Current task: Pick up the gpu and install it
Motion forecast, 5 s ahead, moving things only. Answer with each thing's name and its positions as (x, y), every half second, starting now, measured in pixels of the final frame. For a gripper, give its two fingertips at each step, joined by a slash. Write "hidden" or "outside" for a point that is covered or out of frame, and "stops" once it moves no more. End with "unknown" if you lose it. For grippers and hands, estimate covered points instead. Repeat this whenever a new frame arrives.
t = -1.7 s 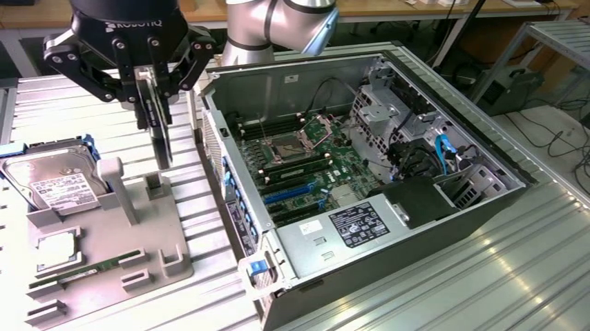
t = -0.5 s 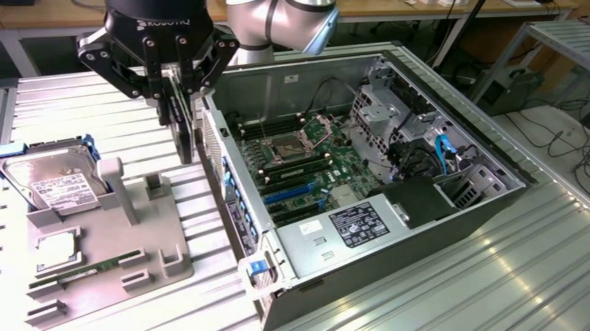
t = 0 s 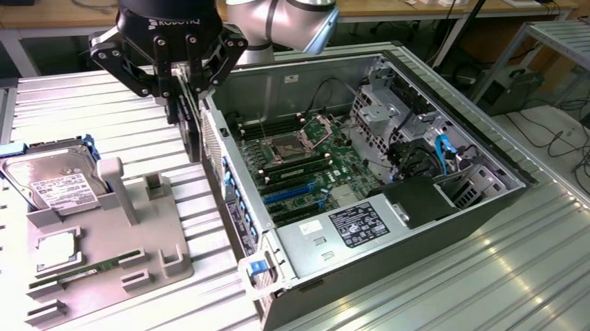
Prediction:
graphics card with fan: (188, 111) (195, 110) (202, 109) (209, 108) (215, 107) (222, 106) (229, 104) (236, 103) (244, 101) (253, 100) (261, 98)
gripper: (192, 115)/(176, 118) (199, 114)/(183, 117) (205, 113)/(189, 116) (211, 112)/(196, 115) (217, 111)/(201, 114) (223, 110)/(208, 113) (229, 109)/(214, 112) (236, 108)/(221, 111) (244, 107)/(229, 109) (253, 105)/(239, 108) (261, 104)/(247, 107)

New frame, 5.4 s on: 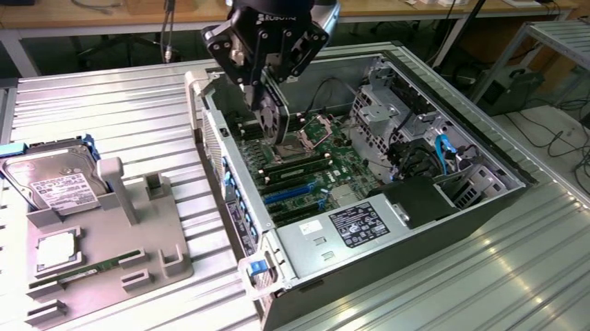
graphics card with fan: (267, 97) (276, 96) (282, 95) (287, 94) (293, 93) (301, 92) (306, 91) (315, 90) (326, 88) (335, 87) (346, 85)
gripper: (267, 103)/(253, 105) (275, 102)/(262, 104) (281, 101)/(268, 103) (287, 100)/(274, 102) (294, 99)/(281, 101) (299, 98)/(287, 101) (305, 98)/(293, 100) (315, 96)/(303, 99) (325, 95)/(314, 98) (335, 94)/(323, 96) (345, 93)/(335, 95)

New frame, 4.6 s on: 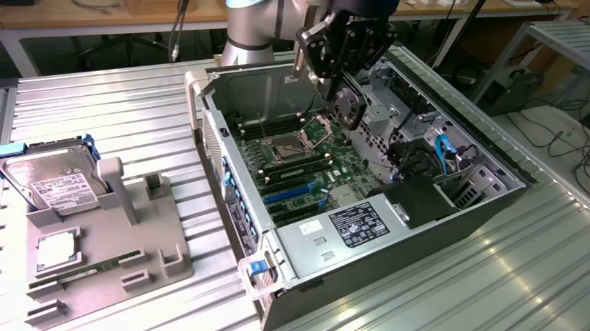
graphics card with fan: (337, 86) (348, 85) (356, 83) stops
gripper: (337, 94)/(326, 96) (348, 93)/(337, 95) (359, 91)/(349, 94) stops

